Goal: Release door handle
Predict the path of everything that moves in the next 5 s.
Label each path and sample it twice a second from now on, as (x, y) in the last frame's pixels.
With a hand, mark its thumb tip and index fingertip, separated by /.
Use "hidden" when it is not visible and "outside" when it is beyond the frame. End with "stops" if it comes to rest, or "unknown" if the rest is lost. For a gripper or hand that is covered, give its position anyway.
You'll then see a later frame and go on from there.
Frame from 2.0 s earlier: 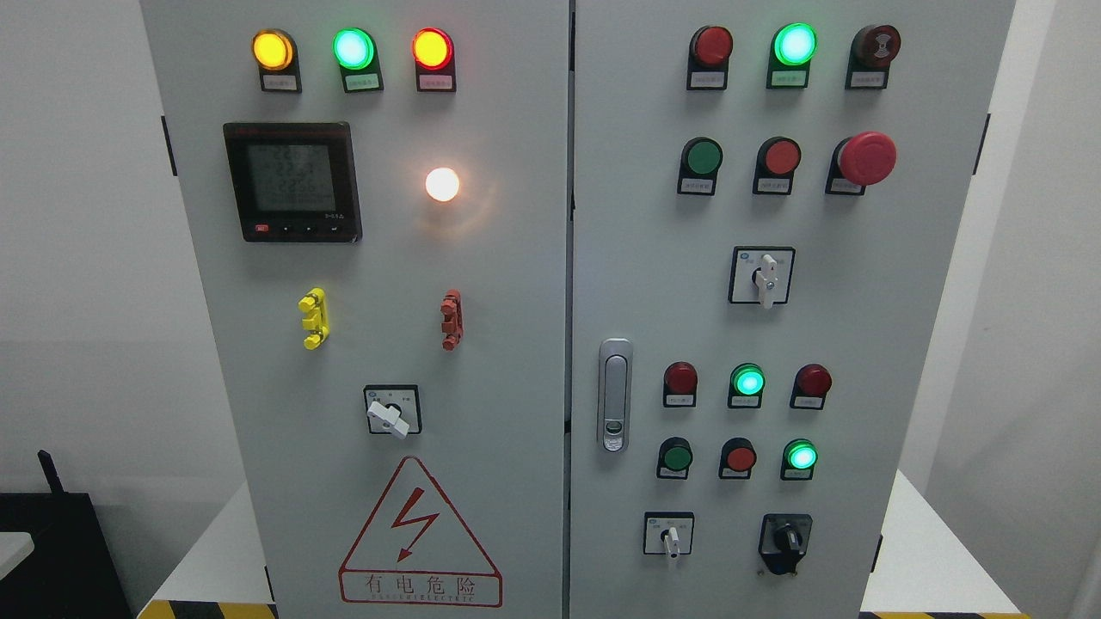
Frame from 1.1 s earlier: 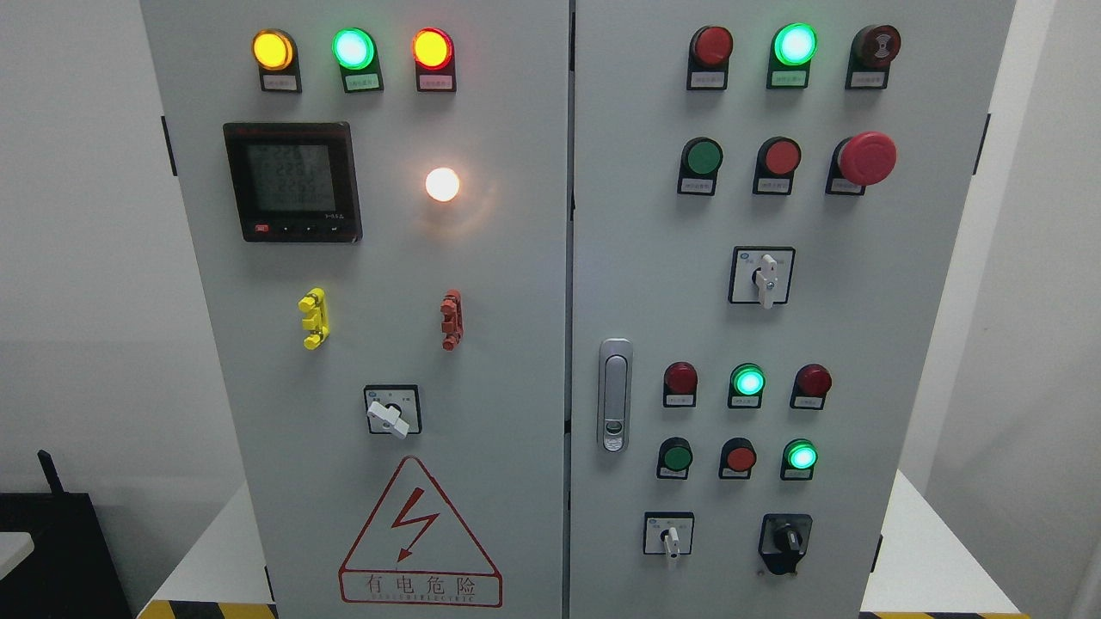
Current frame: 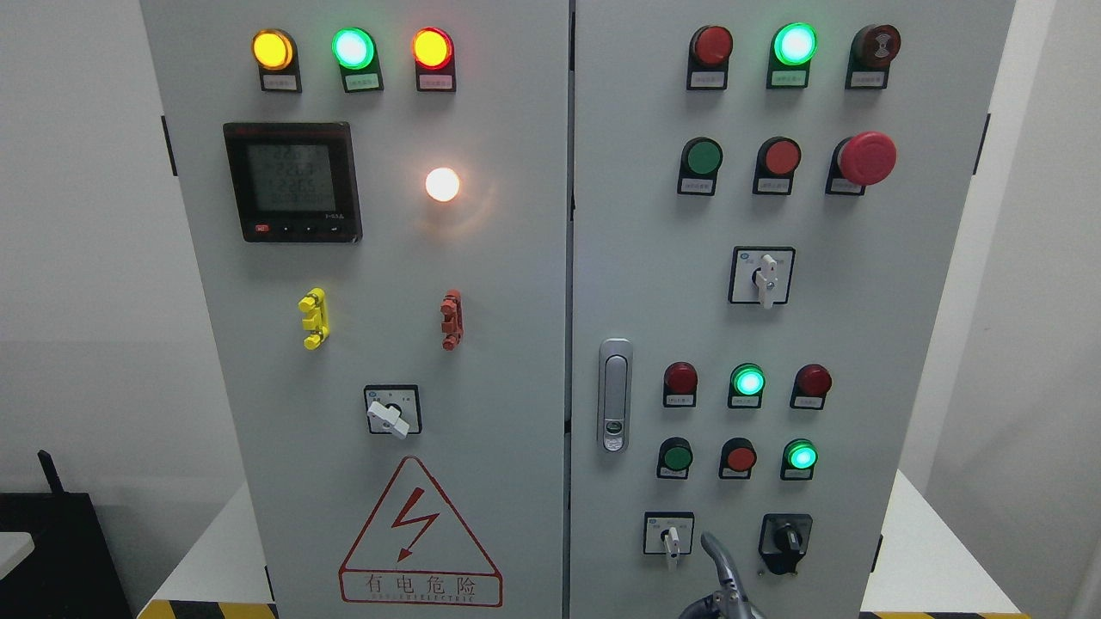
grey five-fingered robot hand: (654, 617)/(705, 536) (599, 595)/(647, 492) (598, 568)/(641, 470) (596, 546)/(635, 451) (590, 540)/(626, 447) (585, 535)/(618, 442) stops

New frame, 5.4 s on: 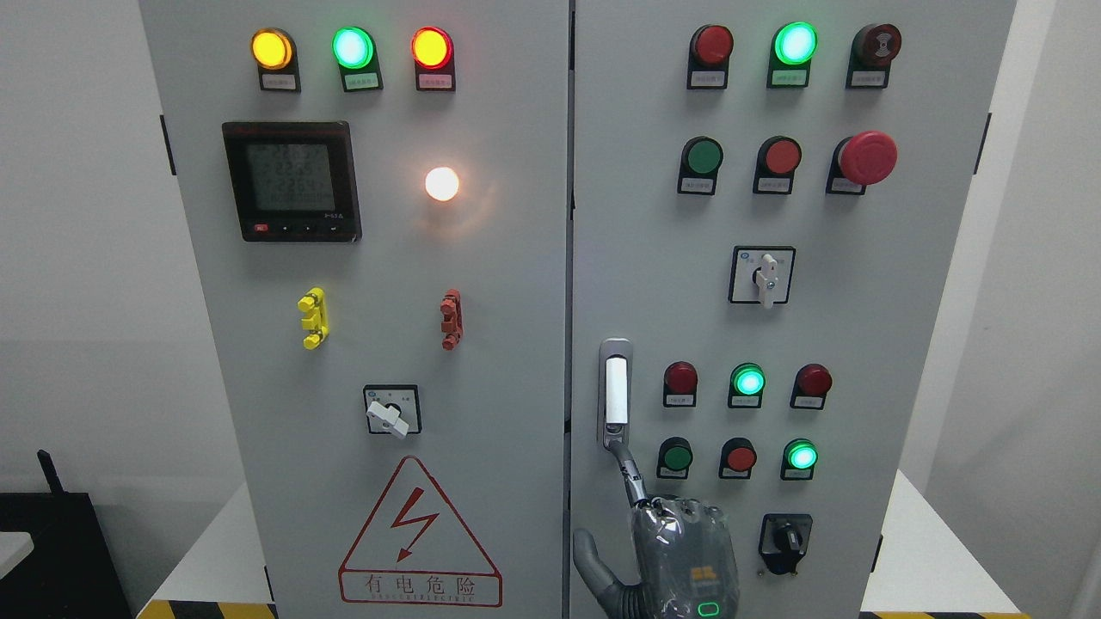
grey five-fingered robot hand: (581, 533)/(614, 440) (584, 524)/(616, 443) (592, 519)/(623, 445) (596, 502)/(627, 455) (601, 485)/(632, 466) (600, 476)/(644, 489) (600, 459)/(649, 487) (600, 433)/(657, 469) (598, 428)/(655, 464) stops

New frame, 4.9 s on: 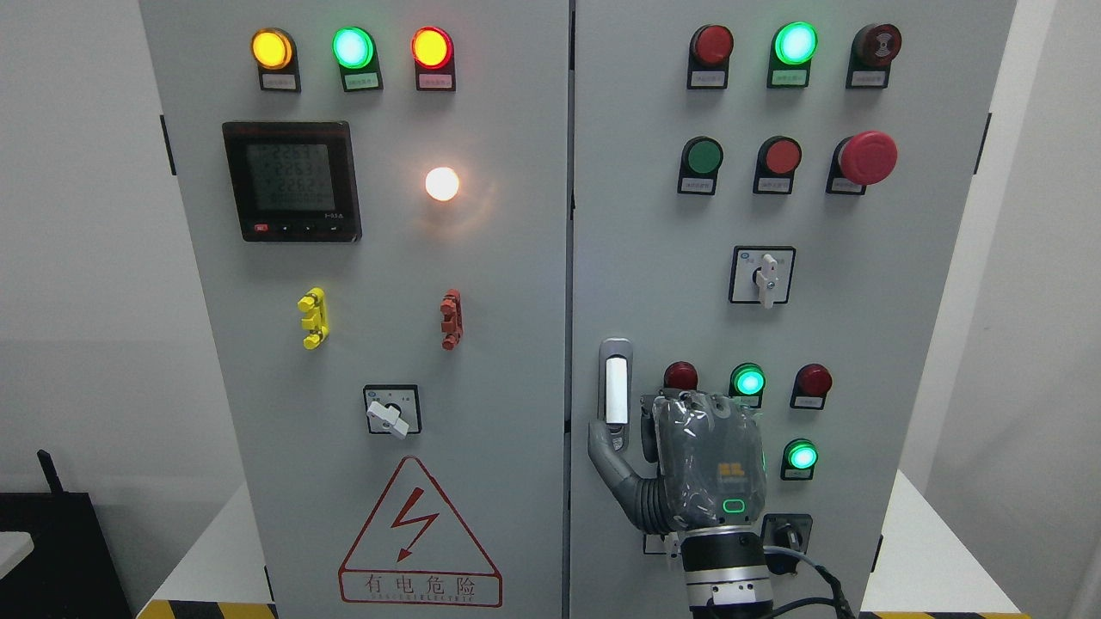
grey five-fingered robot hand: (597, 421)/(650, 457) (603, 418)/(653, 457) (607, 416)/(657, 457) (610, 416)/(659, 459) (612, 414)/(661, 459) (615, 413)/(663, 459) (620, 413)/(666, 461) (623, 413)/(668, 461) (629, 412)/(672, 459) (637, 409)/(679, 454) (644, 405)/(685, 449)

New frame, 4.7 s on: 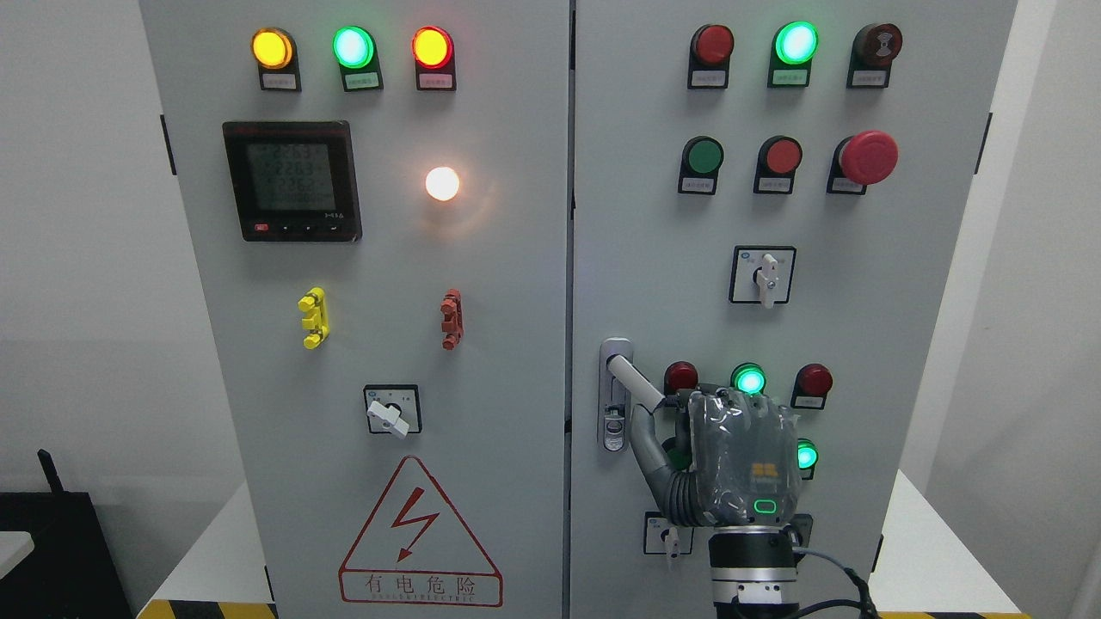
grey five-fingered robot hand: (640, 407)/(681, 452) (647, 404)/(688, 447) (652, 401)/(694, 442) (656, 398)/(699, 436) (659, 395)/(702, 433) (657, 397)/(700, 435) (662, 399)/(702, 444) (665, 427)/(703, 477) (673, 458)/(706, 496) (690, 482)/(716, 474) (718, 487)/(765, 417)

